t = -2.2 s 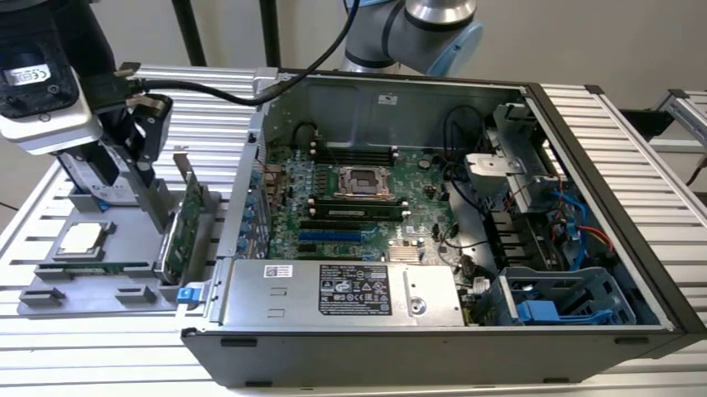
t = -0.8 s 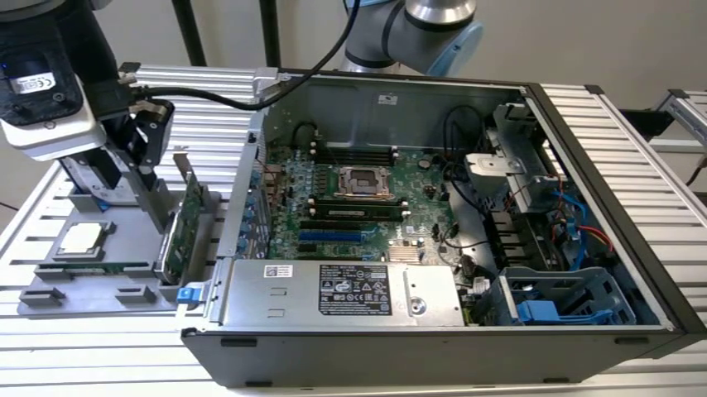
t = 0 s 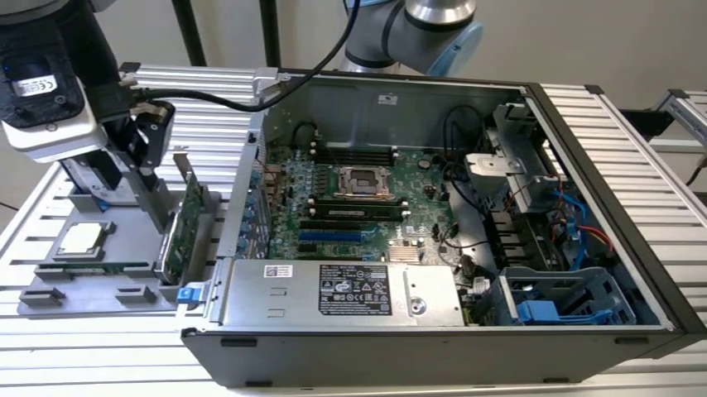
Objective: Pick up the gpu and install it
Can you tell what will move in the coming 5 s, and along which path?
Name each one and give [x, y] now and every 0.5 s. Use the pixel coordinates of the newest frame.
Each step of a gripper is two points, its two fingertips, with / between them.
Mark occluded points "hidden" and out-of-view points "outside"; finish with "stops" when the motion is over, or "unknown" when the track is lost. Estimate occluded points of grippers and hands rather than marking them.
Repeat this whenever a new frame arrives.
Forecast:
robot gripper: [113, 190]/[151, 190] [113, 191]/[152, 191] [115, 193]/[153, 193] [117, 195]/[155, 195] [120, 199]/[157, 199] [123, 202]/[159, 202] [126, 206]/[162, 206] [129, 211]/[165, 210] [132, 215]/[168, 214] stops

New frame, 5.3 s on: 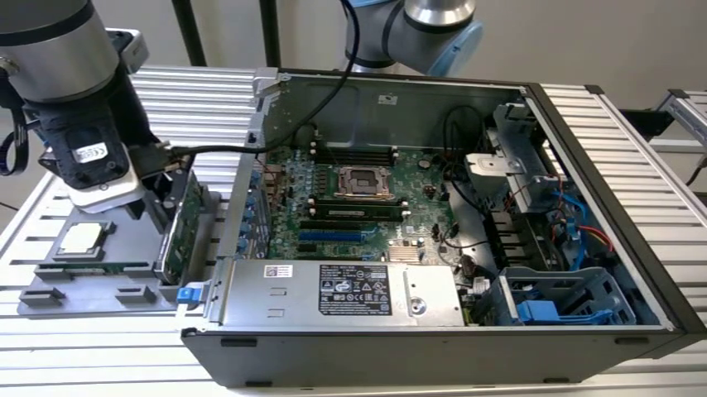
robot gripper: [137, 218]/[171, 217] [139, 220]/[173, 219] [141, 223]/[175, 222] [144, 225]/[177, 224] [146, 227]/[179, 226] [149, 229]/[182, 228] [151, 231]/[184, 230] [154, 233]/[186, 232] [157, 234]/[188, 233] stops

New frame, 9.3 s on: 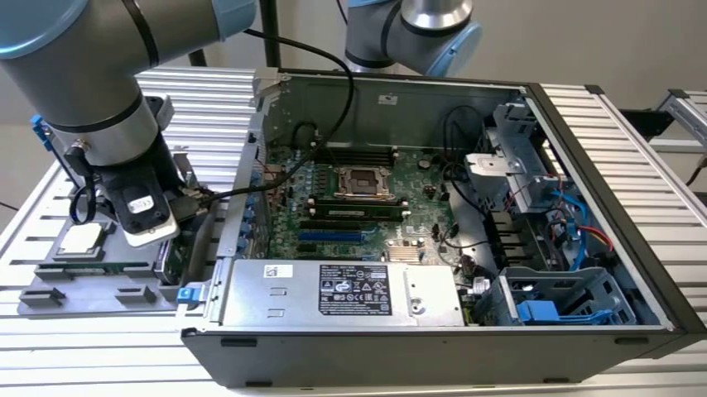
green graphics card: [180, 227] [180, 227] [179, 227] [179, 227] [179, 227] [178, 226] [176, 224] [174, 220] [172, 217] [169, 213] [166, 209]
robot gripper: [170, 243]/[189, 241] [171, 243]/[188, 241] [172, 243]/[186, 241] [173, 243]/[185, 241] [173, 242]/[184, 241] [172, 241]/[184, 240] [170, 237]/[181, 236] [168, 234]/[179, 232] [165, 230]/[177, 229] [163, 225]/[174, 224] [160, 221]/[172, 220]

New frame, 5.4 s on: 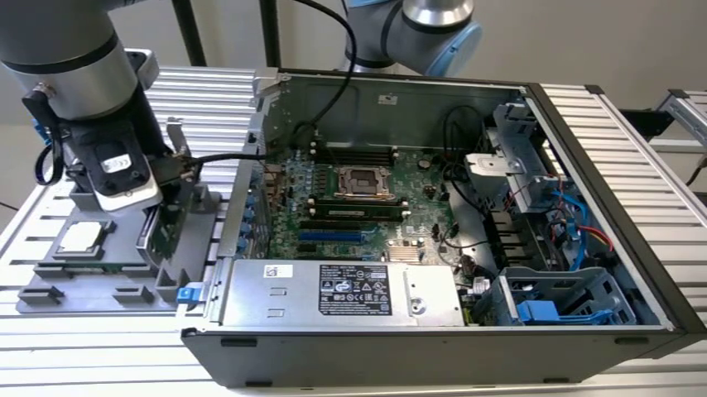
green graphics card: [165, 206] [163, 204] [162, 202] [162, 202] [162, 201] [161, 200] [159, 195] [156, 191] [154, 187] [151, 183] [149, 178]
robot gripper: [158, 218]/[170, 217] [156, 216]/[169, 215] [156, 215]/[168, 214] [156, 214]/[168, 213] [155, 213]/[167, 212] [155, 212]/[167, 211] [153, 207]/[165, 206] [150, 203]/[162, 202] [147, 198]/[160, 197] [145, 194]/[157, 192] [142, 188]/[155, 187]

